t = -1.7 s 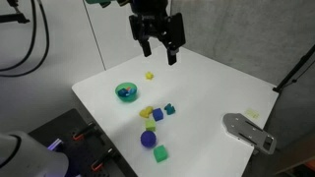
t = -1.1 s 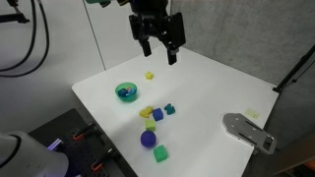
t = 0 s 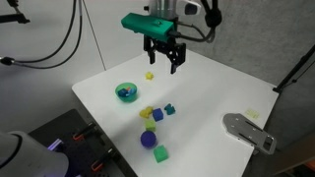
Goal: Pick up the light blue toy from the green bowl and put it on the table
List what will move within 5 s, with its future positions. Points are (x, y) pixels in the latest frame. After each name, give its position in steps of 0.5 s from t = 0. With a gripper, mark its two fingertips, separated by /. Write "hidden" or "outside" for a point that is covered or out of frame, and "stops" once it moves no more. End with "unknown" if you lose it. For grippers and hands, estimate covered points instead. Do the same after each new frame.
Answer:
gripper: (172, 73)/(153, 64) (161, 80)/(145, 71) (152, 85)/(137, 77) (146, 85)/(133, 78) (145, 86)/(133, 78) (145, 84)/(132, 78) (138, 88)/(126, 82) (134, 94)/(124, 87) (132, 95)/(125, 89) (130, 93)/(126, 90) (129, 91)/(126, 90)

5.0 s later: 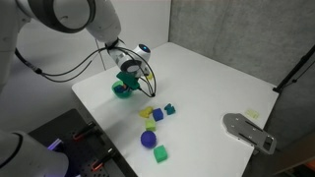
light blue toy: (127, 89) (128, 86) (135, 85) (143, 85) (152, 89) (158, 96) stops
gripper: (129, 91)/(126, 90) (129, 87)/(127, 85) (132, 86)/(131, 85) (141, 83)/(139, 82) (152, 87)/(151, 86) (158, 95)/(156, 94) (158, 96)/(156, 96) (158, 96)/(156, 95) (158, 96)/(157, 96) stops

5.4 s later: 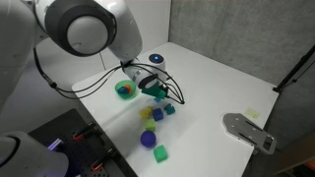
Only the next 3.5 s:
gripper: (162, 96)/(152, 93) (163, 90)/(151, 87) (160, 88)/(147, 82) (152, 82)/(141, 74) (139, 72)/(129, 65) (131, 69)/(121, 63) (129, 72)/(118, 66) (131, 74)/(116, 66)

